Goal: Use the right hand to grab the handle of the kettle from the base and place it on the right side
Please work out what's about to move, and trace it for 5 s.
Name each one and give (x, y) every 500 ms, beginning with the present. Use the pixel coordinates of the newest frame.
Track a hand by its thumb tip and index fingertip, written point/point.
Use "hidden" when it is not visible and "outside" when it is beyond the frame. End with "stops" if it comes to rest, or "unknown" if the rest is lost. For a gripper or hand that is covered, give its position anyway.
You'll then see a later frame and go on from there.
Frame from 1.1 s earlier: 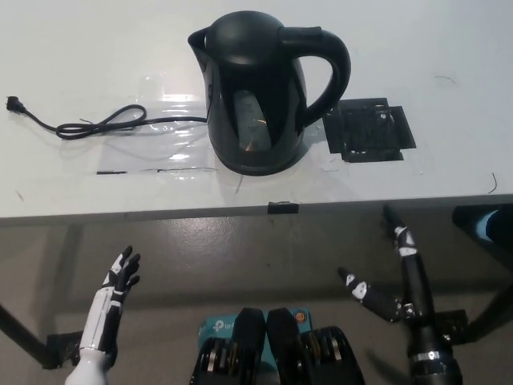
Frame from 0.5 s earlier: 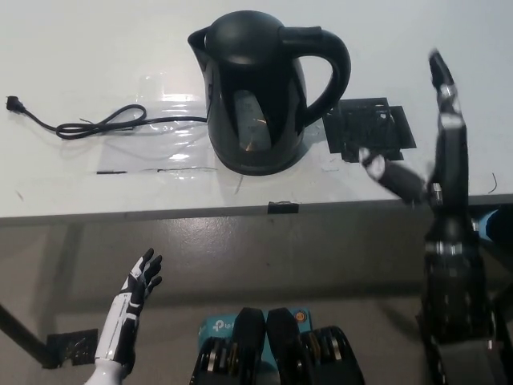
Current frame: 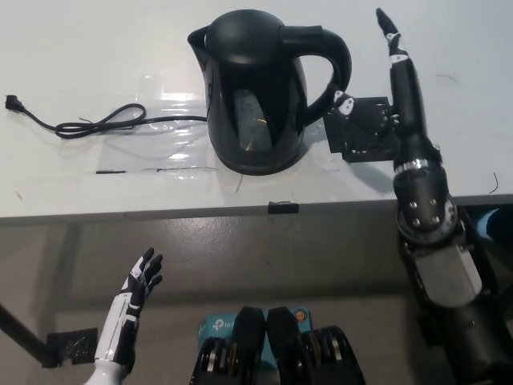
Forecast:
black electric kettle: (262, 90) (262, 90) (263, 89) (265, 88) (271, 80) (290, 44) (371, 19) (416, 48) (409, 74) (384, 77) (382, 77)
right hand: (331, 91)/(378, 10) (319, 88)/(360, 17) (318, 68)/(353, 6) (320, 49)/(342, 4) (326, 40)/(324, 14) (346, 13)/(345, 0) (433, 0)/(435, 0) (473, 25)/(470, 9) (462, 50)/(463, 18) (435, 62)/(460, 18) (427, 87)/(474, 20)

